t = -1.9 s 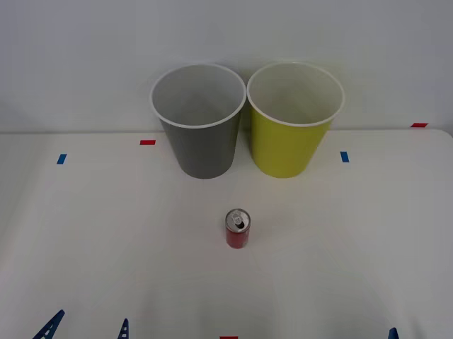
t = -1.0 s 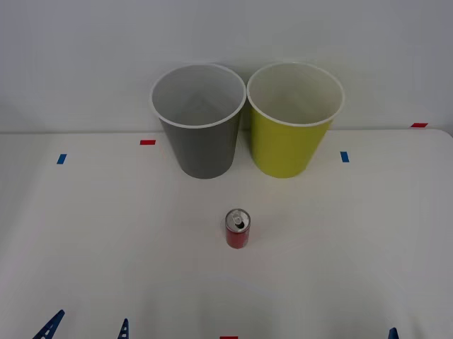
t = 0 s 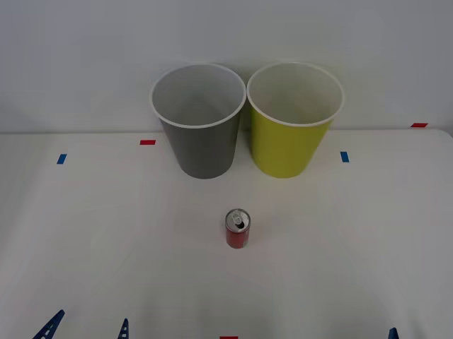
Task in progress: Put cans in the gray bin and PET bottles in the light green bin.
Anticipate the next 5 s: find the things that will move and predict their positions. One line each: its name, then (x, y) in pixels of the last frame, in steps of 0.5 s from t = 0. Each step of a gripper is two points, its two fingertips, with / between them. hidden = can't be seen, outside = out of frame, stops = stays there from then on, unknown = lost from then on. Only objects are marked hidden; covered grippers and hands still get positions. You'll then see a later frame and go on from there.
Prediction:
robot's left gripper: (123, 322)/(64, 314) (123, 322)/(64, 314) (123, 322)/(64, 314) (123, 322)/(64, 314) (123, 322)/(64, 314) (123, 322)/(64, 314) (133, 327)/(77, 309) (154, 315)/(108, 283) (184, 296)/(145, 259) (207, 278)/(172, 241) (231, 264)/(198, 228)

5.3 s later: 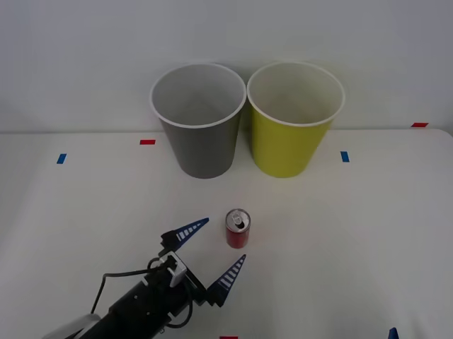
red soda can: (238, 228) (238, 228) (238, 228) (239, 224) (240, 220) (240, 216) (220, 197) (175, 149) (169, 74) (188, 50) (193, 48)
robot's left gripper: (243, 256)/(210, 222) (250, 246)/(217, 213) (259, 238)/(226, 207) (255, 226)/(239, 211) (250, 220)/(249, 219) (252, 205)/(251, 204) (230, 187)/(229, 186) (179, 140)/(177, 139) (182, 68)/(180, 67) (200, 38)/(198, 37) (204, 38)/(202, 38)

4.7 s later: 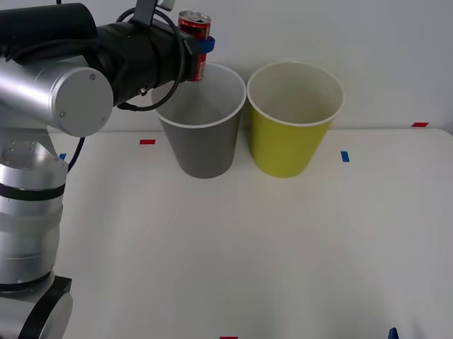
robot's left gripper: (204, 37)/(202, 37) (203, 39)/(201, 39) (204, 40)/(202, 39) (210, 36)/(208, 35) (227, 40)/(188, 27) (204, 70)/(157, 49) (178, 138)/(133, 113) (168, 167)/(122, 145) (165, 200)/(116, 179) (152, 248)/(99, 229) (137, 281)/(81, 266)

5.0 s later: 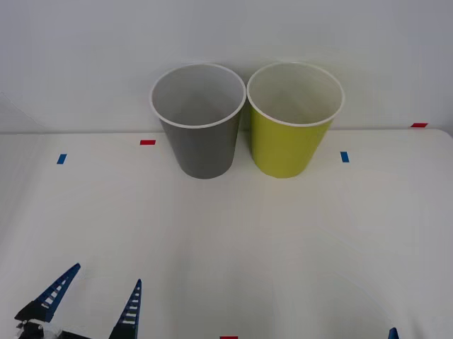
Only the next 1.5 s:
robot's left gripper: (137, 281)/(81, 266) (114, 321)/(53, 312) (114, 332)/(53, 324) (114, 332)/(53, 325)

